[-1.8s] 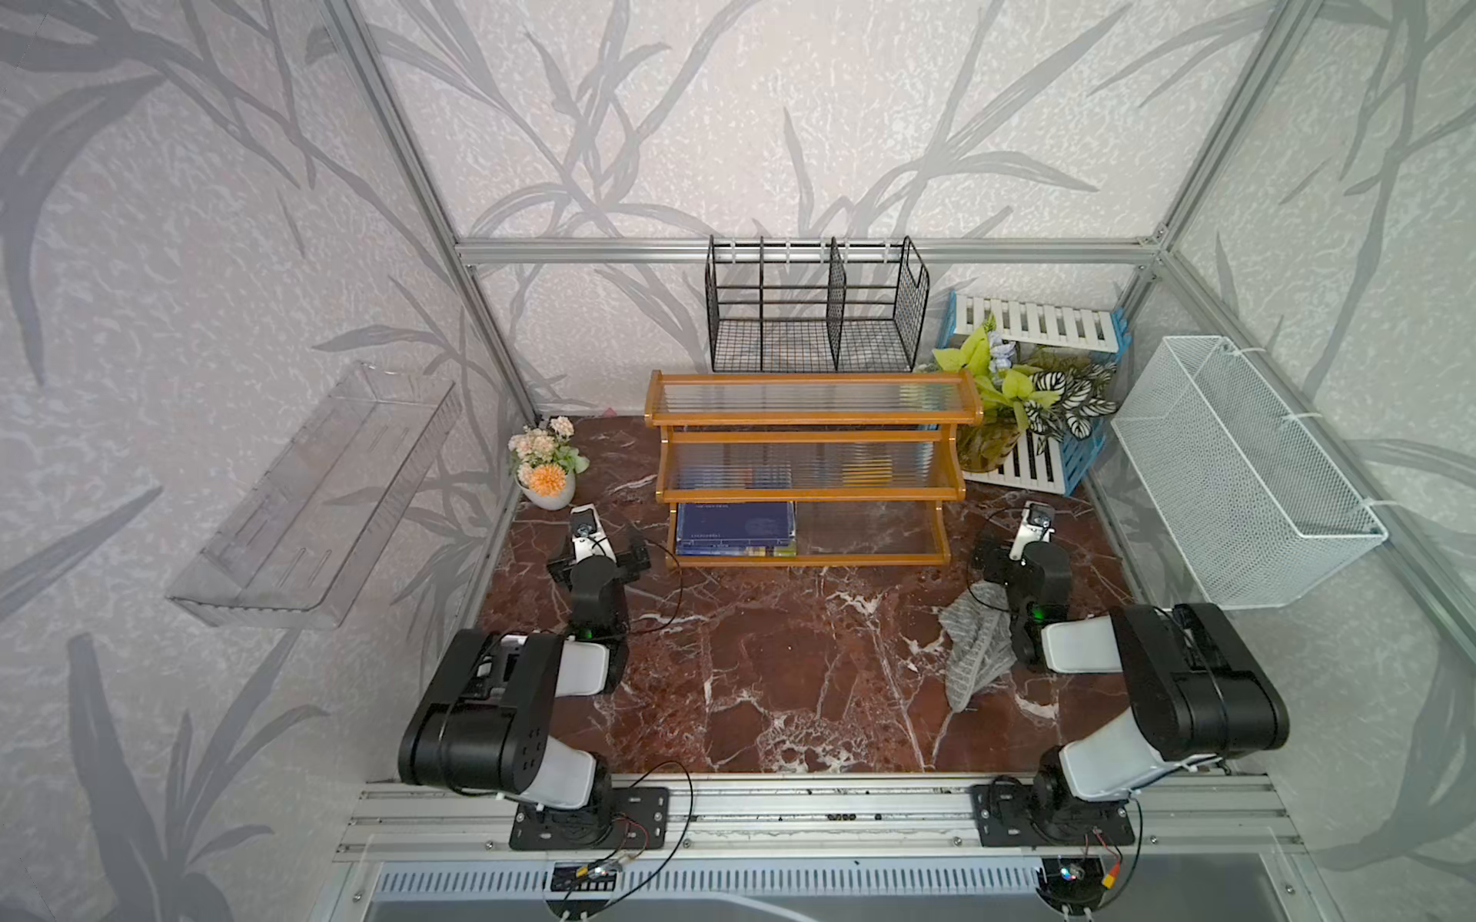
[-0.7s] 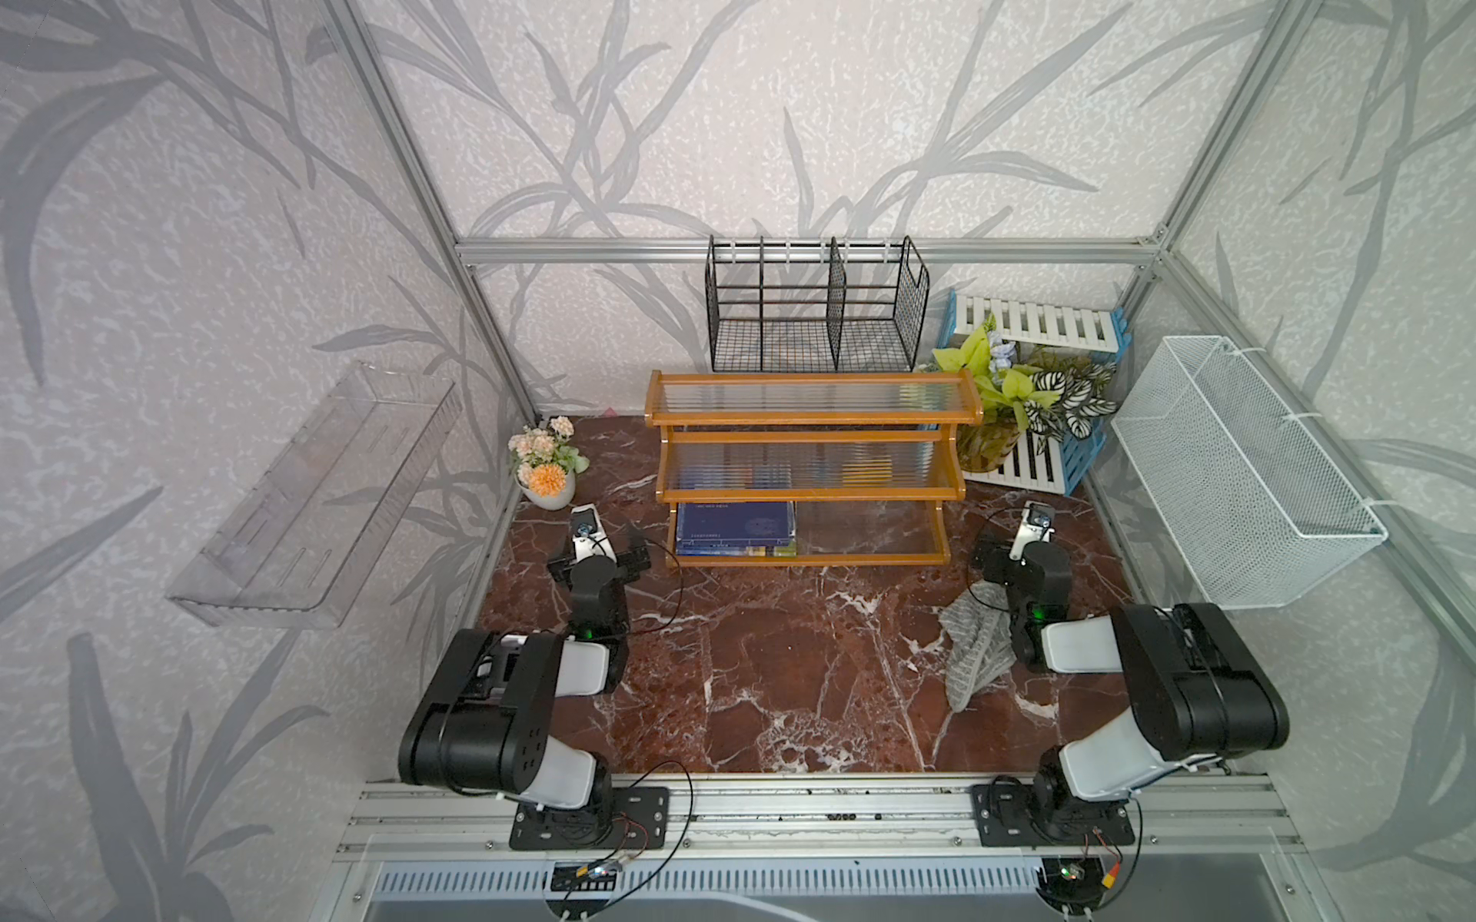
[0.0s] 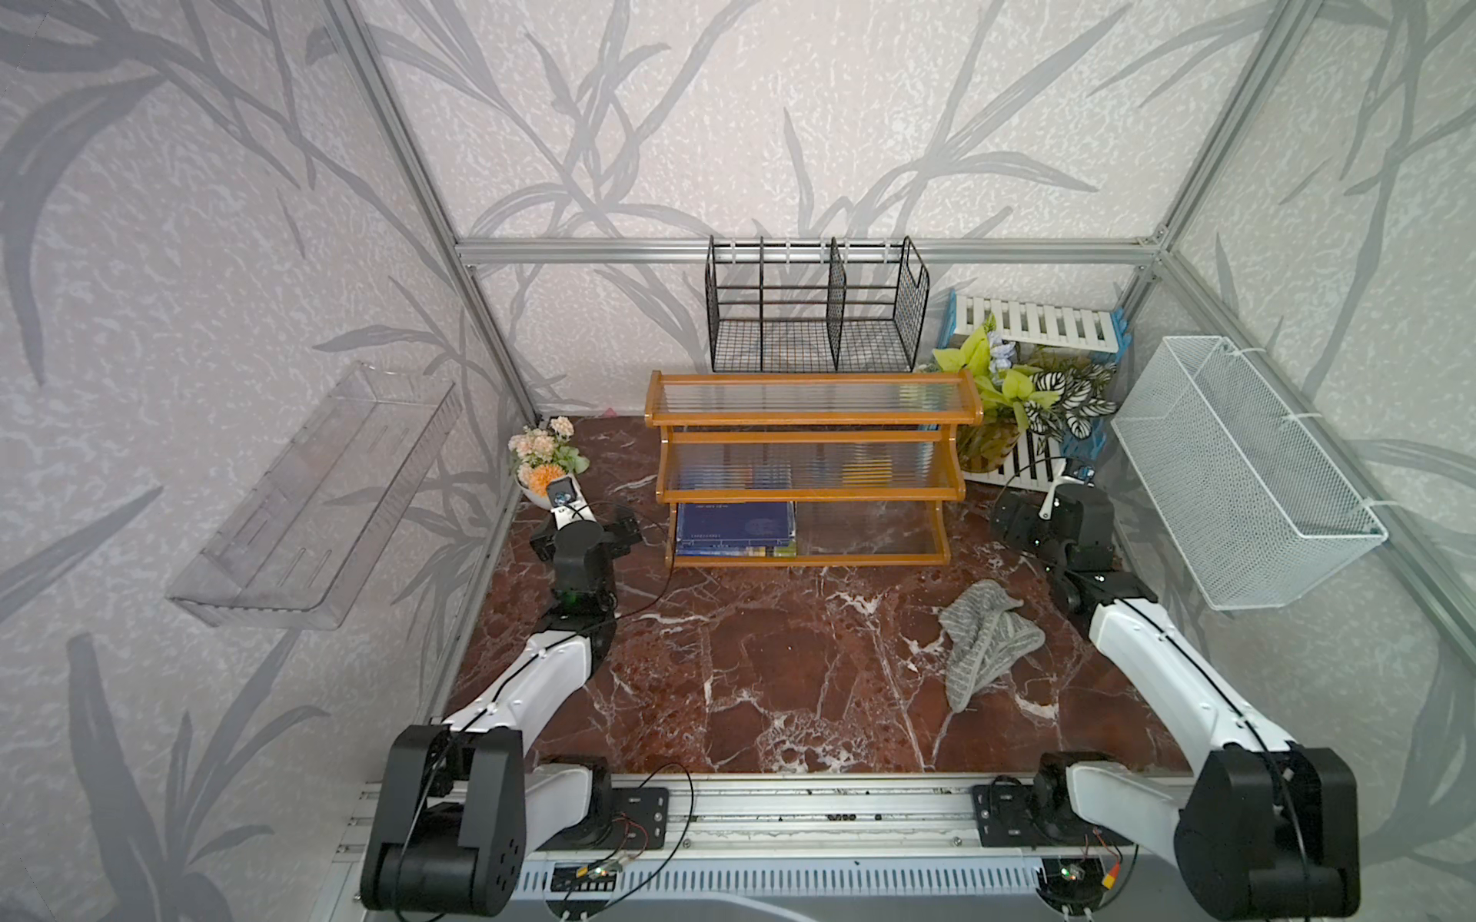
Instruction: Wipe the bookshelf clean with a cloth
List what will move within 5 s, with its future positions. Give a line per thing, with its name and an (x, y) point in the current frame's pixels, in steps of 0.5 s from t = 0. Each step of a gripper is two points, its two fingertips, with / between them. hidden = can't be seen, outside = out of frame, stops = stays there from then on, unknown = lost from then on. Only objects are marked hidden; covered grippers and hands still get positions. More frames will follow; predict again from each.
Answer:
grey striped cloth: (982, 638) (980, 640) (973, 636) (917, 594) (859, 566) (839, 553) (833, 548) (825, 545) (849, 544) (886, 544) (936, 544)
robot's left gripper: (555, 516)/(616, 496) (581, 568)/(635, 542) (601, 571)/(652, 547) stops
robot's right gripper: (999, 500)/(1058, 519) (968, 612)/(1021, 639) (960, 646)/(982, 656) (921, 611)/(924, 612) (853, 566)/(856, 566) (827, 562)/(852, 559) (829, 557)/(865, 552) (819, 550)/(835, 548) (840, 548)/(845, 548) (904, 549)/(909, 550) (933, 548)/(938, 549)

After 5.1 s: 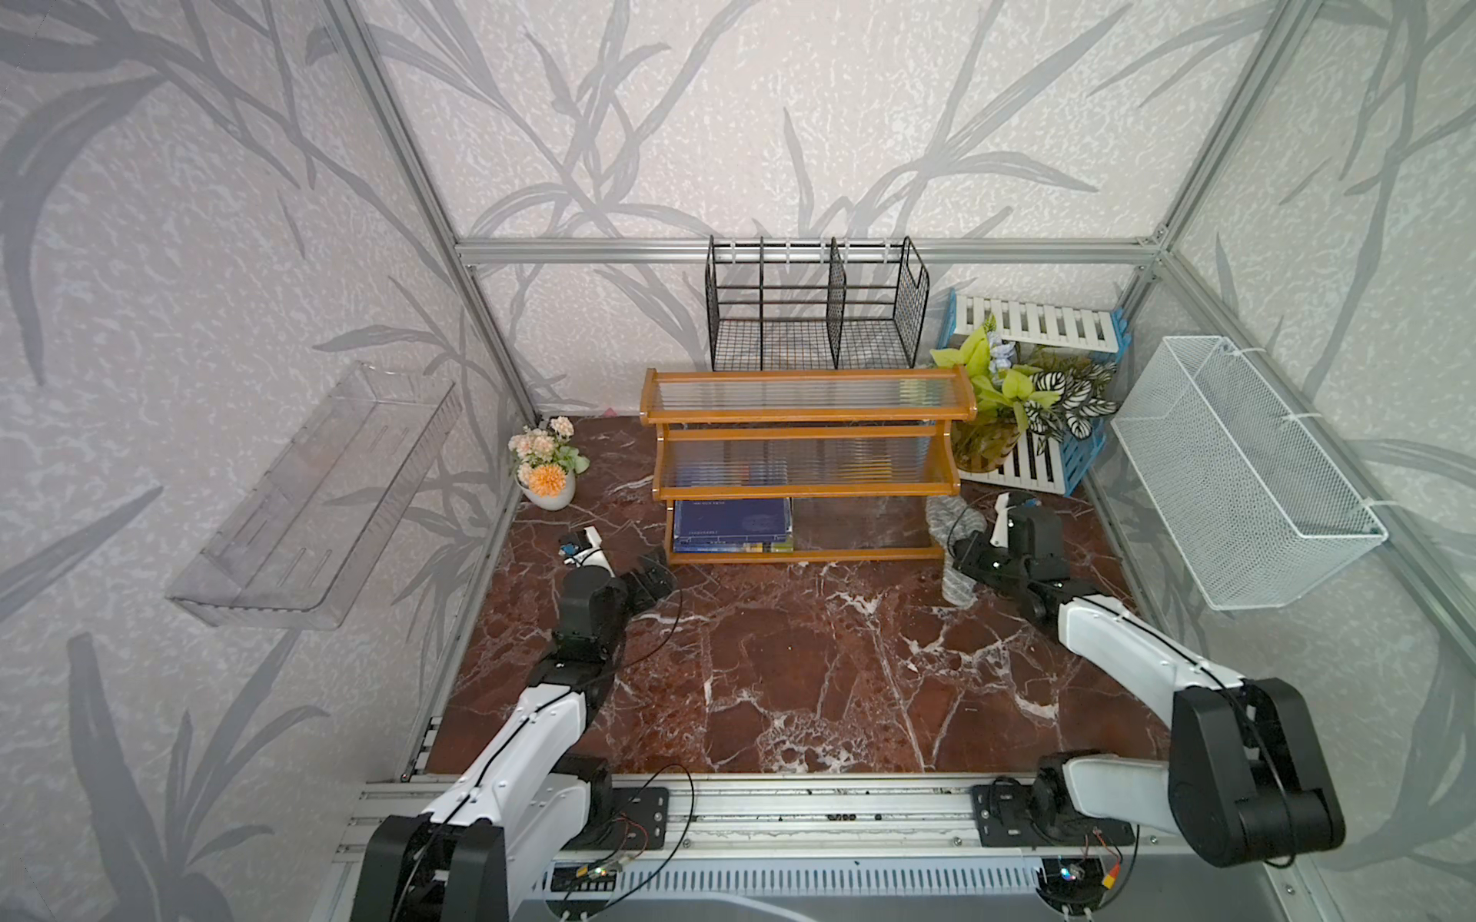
grey striped cloth: (955, 544) (957, 538) (953, 515) (952, 511) (956, 536) (931, 571) (830, 599) (792, 626) (791, 632) (789, 621) (709, 578)
robot's left gripper: (612, 573)/(661, 550) (611, 575)/(660, 550) (600, 570)/(650, 542) (595, 578)/(643, 546) (593, 579)/(639, 546) (597, 578)/(643, 546) (624, 594)/(668, 567) (678, 611)/(724, 594) (745, 628)/(798, 638) (784, 633)/(807, 642) (707, 594)/(715, 593)
robot's right gripper: (957, 545)/(961, 547) (955, 554)/(958, 558) (936, 509)/(939, 512) (931, 502)/(933, 505) (939, 545)/(942, 548) (923, 591)/(927, 593) (820, 613)/(824, 612) (800, 635)/(828, 623) (862, 619)/(895, 615) (884, 618)/(918, 618) (899, 610)/(934, 614)

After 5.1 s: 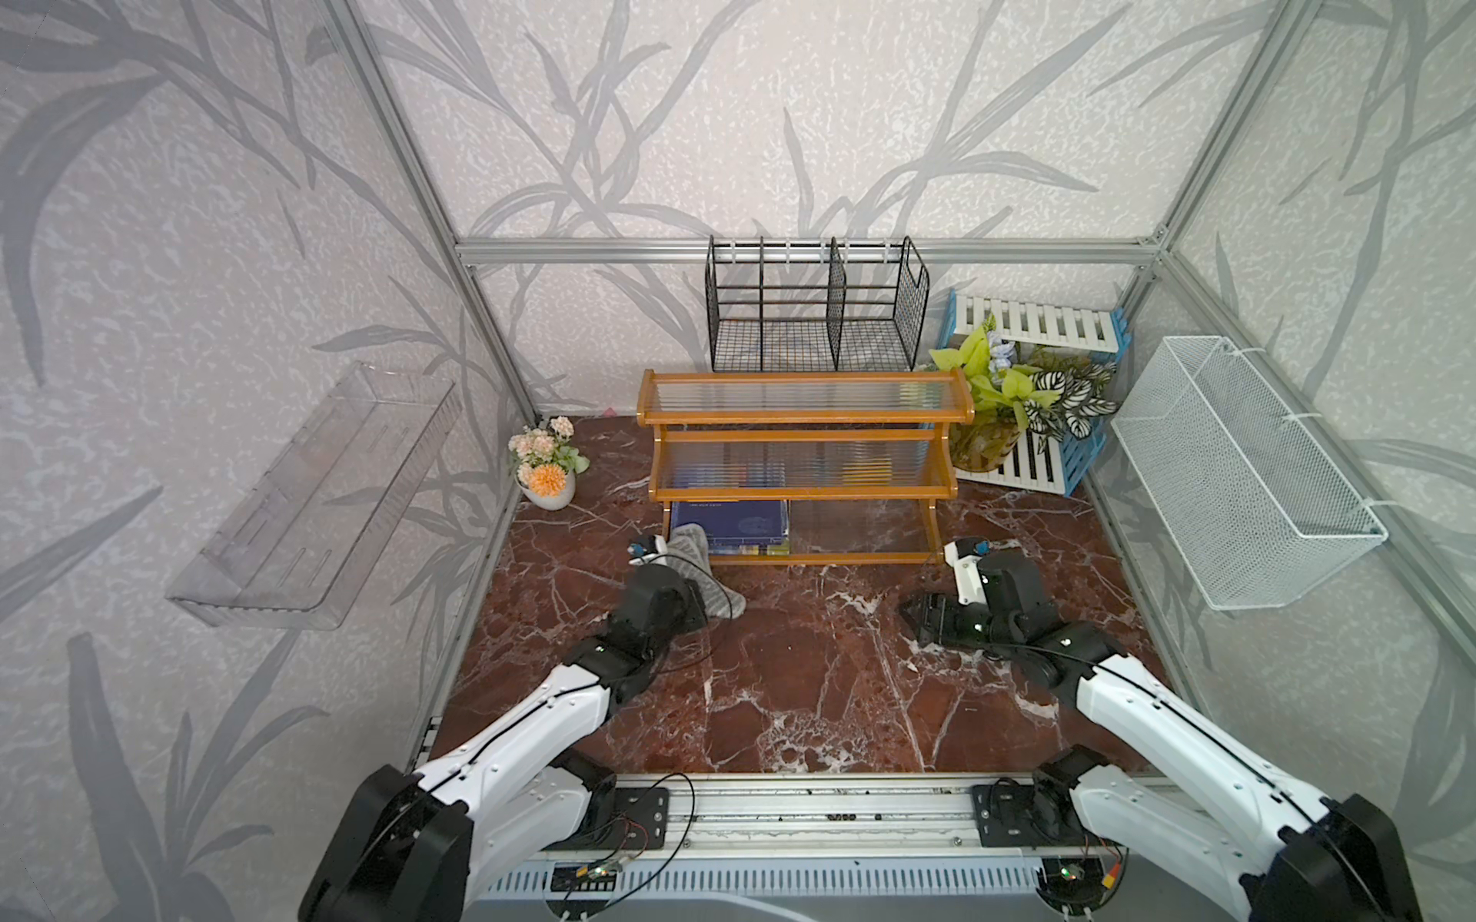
grey striped cloth: (697, 572) (637, 556) (638, 517) (642, 480) (640, 499) (645, 530) (649, 546) (653, 537) (669, 521) (687, 493) (657, 493)
robot's left gripper: (686, 588)/(695, 585) (623, 574)/(629, 568) (653, 530)/(657, 524) (664, 482)/(666, 477) (661, 501)/(663, 496) (660, 538)/(662, 532) (664, 563)/(666, 557) (662, 557)/(666, 552) (675, 534)/(681, 530) (687, 501)/(696, 498) (659, 500)/(668, 497)
robot's right gripper: (901, 609)/(936, 613) (915, 599)/(950, 606) (921, 584)/(957, 593) (918, 567)/(954, 577) (921, 563)/(957, 572) (928, 566)/(962, 573) (927, 567)/(959, 574) (899, 586)/(932, 587) (860, 594)/(894, 587) stops

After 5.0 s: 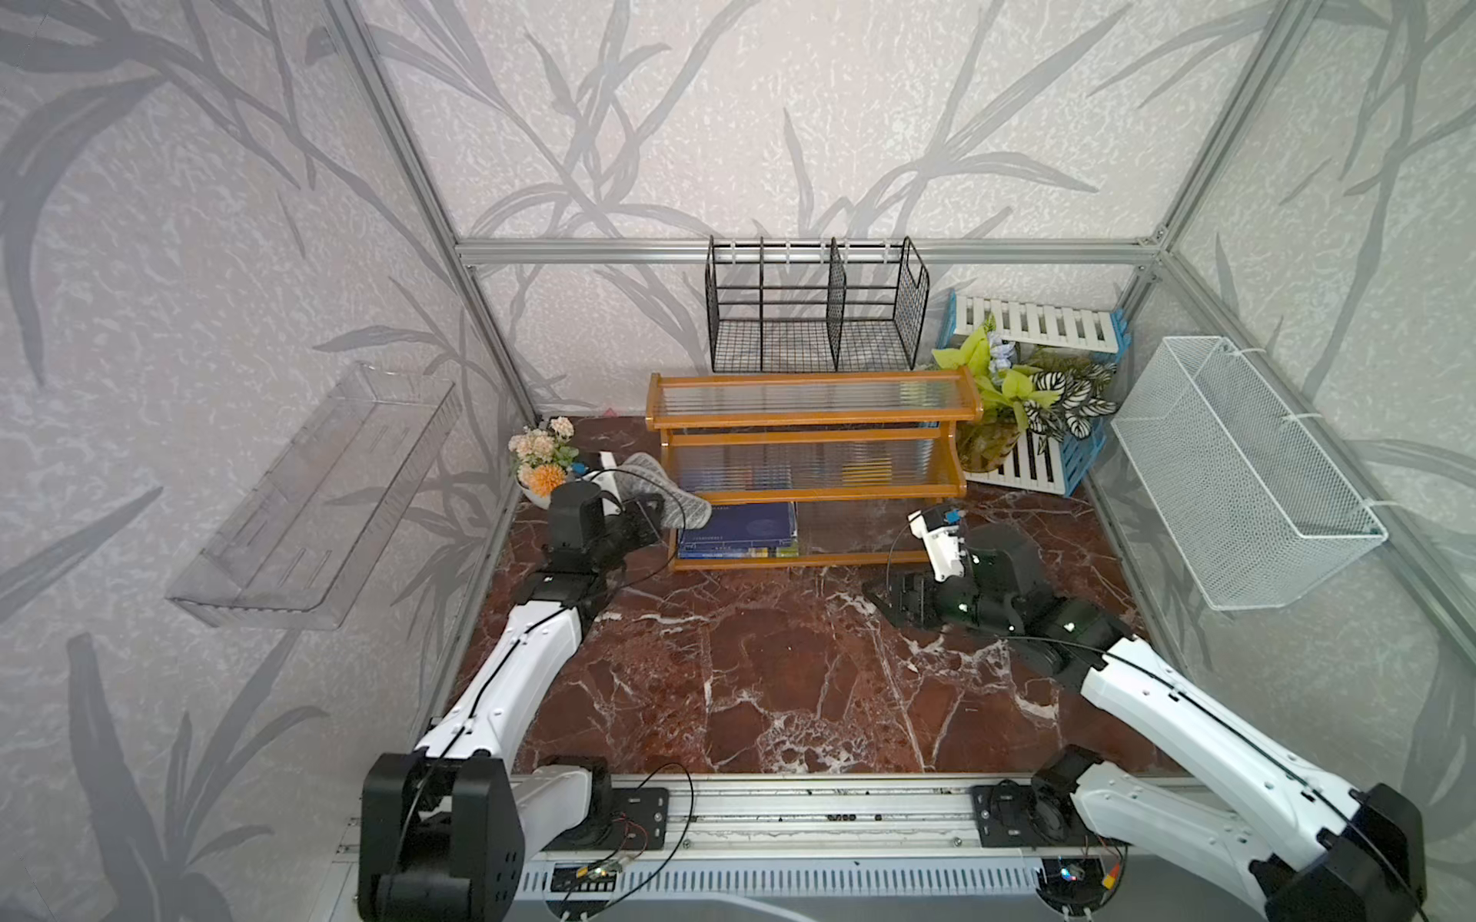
grey striped cloth: (655, 493) (634, 496) (640, 461) (648, 454) (671, 473) (716, 474) (751, 475) (749, 478) (740, 486) (733, 485) (715, 482)
robot's left gripper: (652, 502)/(660, 498) (641, 504)/(646, 499) (655, 453)/(659, 448) (664, 459)/(667, 455) (665, 480)/(670, 477) (718, 499)/(725, 496) (736, 481)/(758, 478) (710, 486)/(760, 476) (699, 491)/(749, 479) (705, 493)/(751, 480) (649, 507)/(700, 487)
robot's right gripper: (863, 588)/(900, 581) (867, 587)/(905, 579) (874, 580)/(914, 574) (875, 576)/(915, 571) (881, 575)/(920, 568) (888, 582)/(924, 574) (890, 591)/(926, 582) (879, 596)/(912, 585) (839, 605)/(874, 580) (766, 557)/(803, 527) (721, 524)/(759, 497)

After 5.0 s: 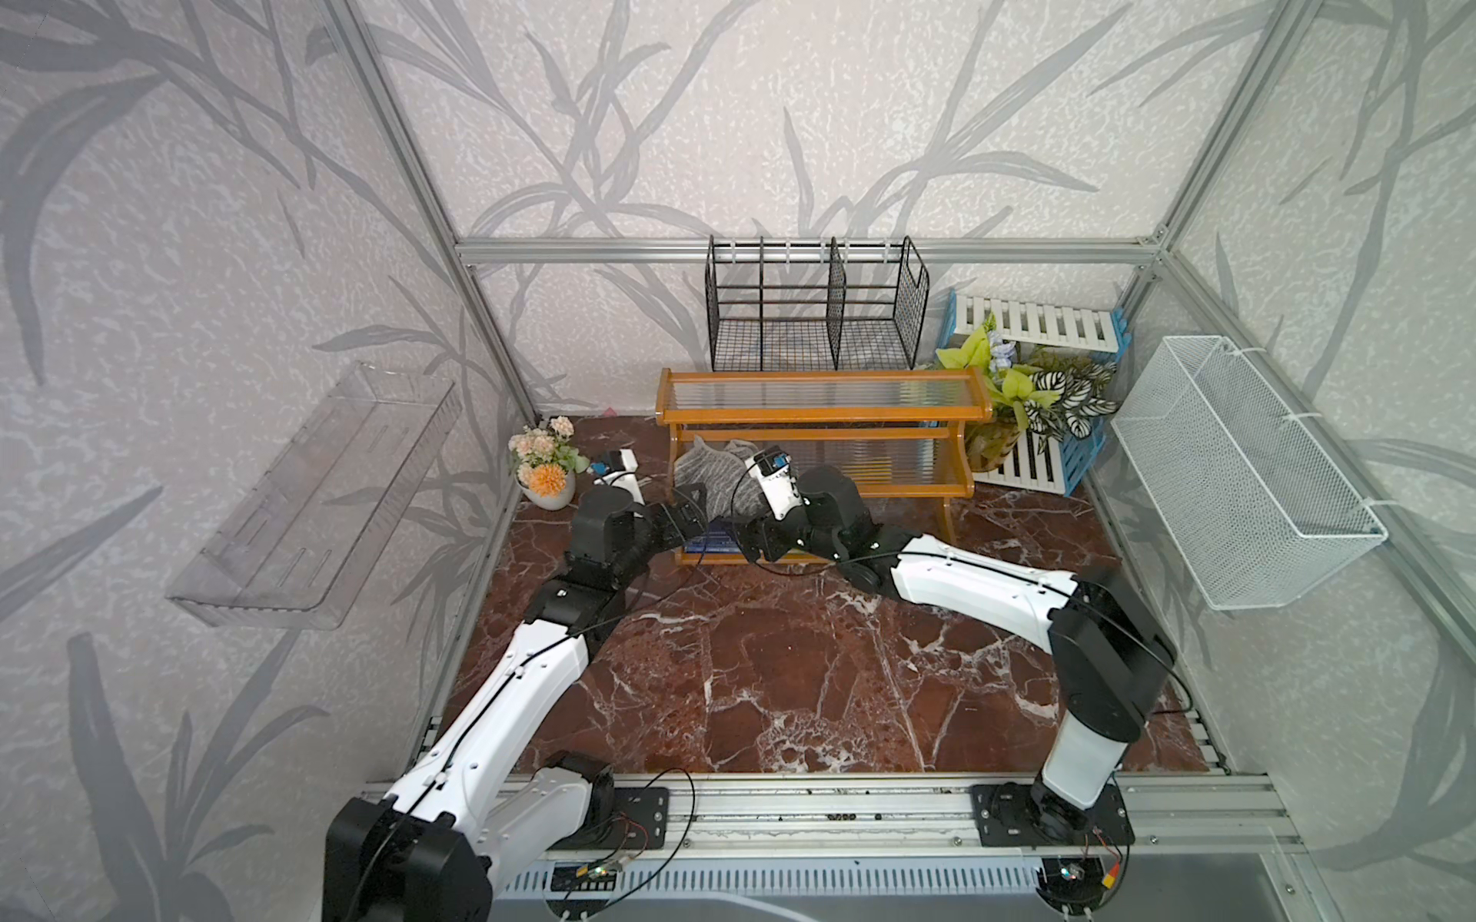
grey striped cloth: (715, 482) (706, 473) (715, 452) (819, 448) (917, 449) (893, 465) (980, 470) (985, 489) (980, 468) (968, 468) (966, 468)
robot's left gripper: (649, 506)/(700, 487) (620, 538)/(665, 509) stops
robot's right gripper: (721, 524)/(759, 498) (698, 492)/(733, 474) (722, 473)/(730, 470) (816, 471)/(821, 471) (950, 479)/(955, 480) (901, 490)/(906, 490) (997, 500)/(1001, 501) (977, 504)/(980, 506) (963, 465)/(965, 467) (954, 467)/(955, 469) (962, 479)/(964, 481)

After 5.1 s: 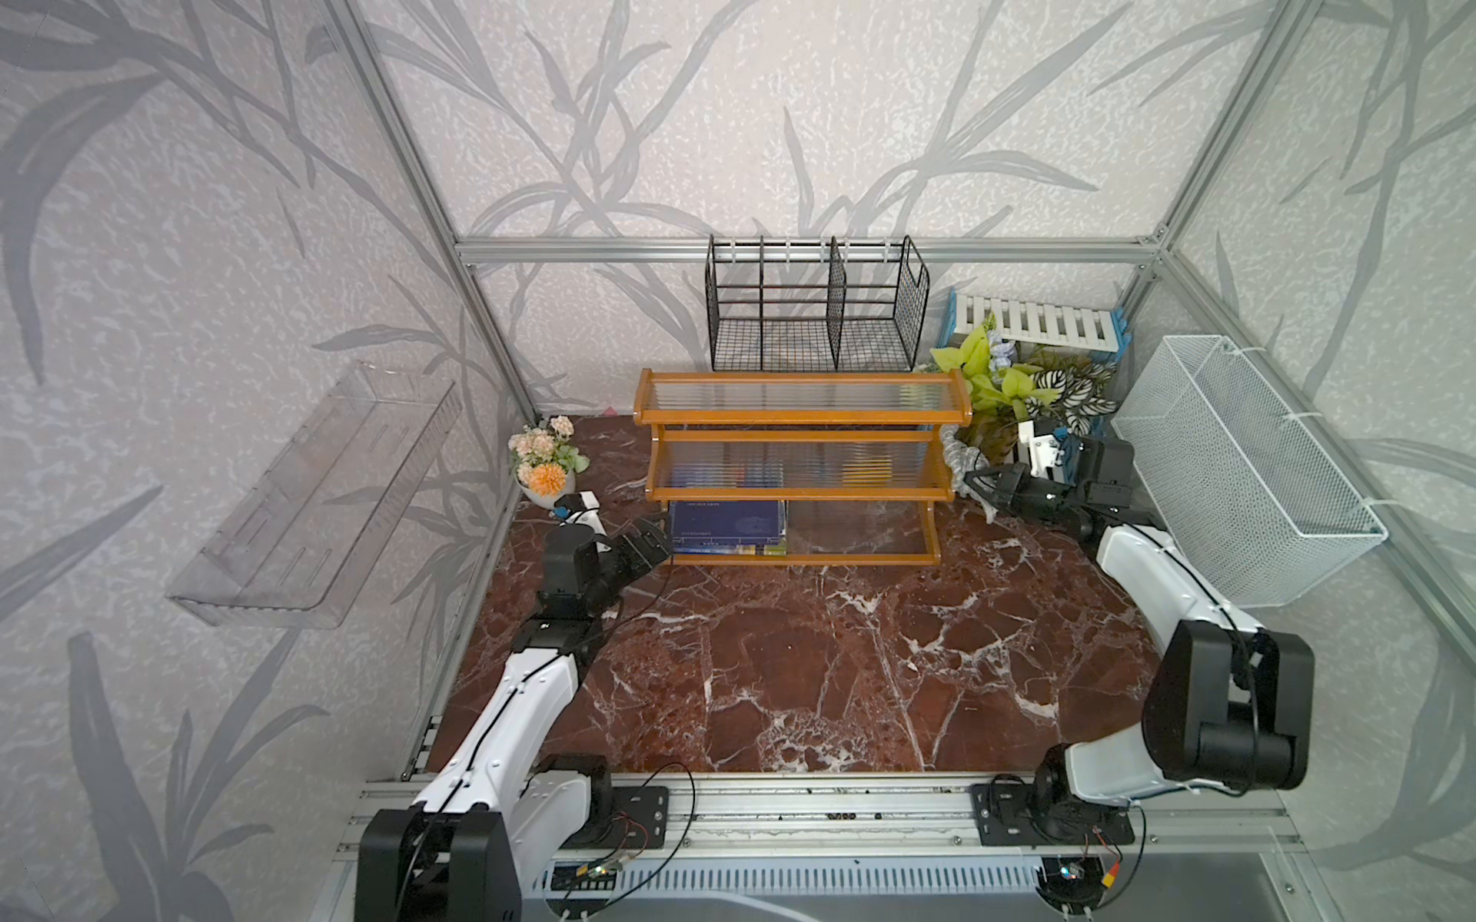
grey striped cloth: (966, 468) (976, 466) (956, 466) (821, 449) (709, 411) (667, 392) (723, 390) (829, 388) (867, 389) (742, 391) (673, 408)
robot's left gripper: (626, 545)/(667, 517) (601, 551)/(641, 519) (590, 552)/(629, 517) (588, 550)/(627, 515) (597, 543)/(625, 515) (601, 530)/(628, 504) (600, 526)/(627, 501) (598, 525)/(626, 499) (599, 532)/(627, 506) (604, 535)/(631, 509) (609, 542)/(636, 516)
robot's right gripper: (964, 478)/(965, 480) (984, 470)/(987, 472) (972, 495)/(976, 495) (824, 476)/(828, 473) (717, 425)/(721, 422) (684, 408)/(688, 406) (738, 408)/(743, 407) (912, 407)/(917, 408) (874, 410)/(879, 411) (731, 407)/(735, 406) (673, 434)/(676, 433)

